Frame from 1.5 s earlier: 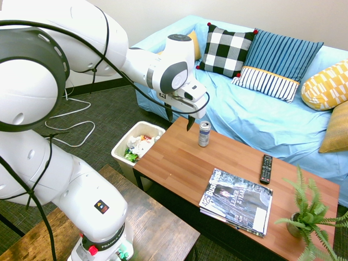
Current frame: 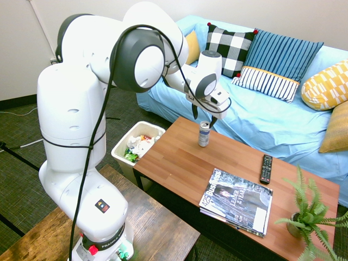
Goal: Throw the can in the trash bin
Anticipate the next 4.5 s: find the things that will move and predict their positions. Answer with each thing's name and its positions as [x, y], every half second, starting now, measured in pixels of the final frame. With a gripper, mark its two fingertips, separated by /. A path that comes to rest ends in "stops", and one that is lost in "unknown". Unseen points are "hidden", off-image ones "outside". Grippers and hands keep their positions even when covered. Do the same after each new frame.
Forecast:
silver and blue drink can: [204, 134] [204, 134] [204, 134] [204, 134] [204, 134] [201, 124] [182, 104] [161, 97] [149, 102] [144, 104]
gripper: [211, 126]/[197, 118] [211, 130]/[198, 122] [211, 134]/[199, 126] [211, 134]/[199, 126] [210, 134]/[199, 126] [206, 125]/[199, 120] [185, 98]/[177, 94] [157, 93]/[149, 90] [150, 98]/[142, 96] [144, 102]/[137, 100]

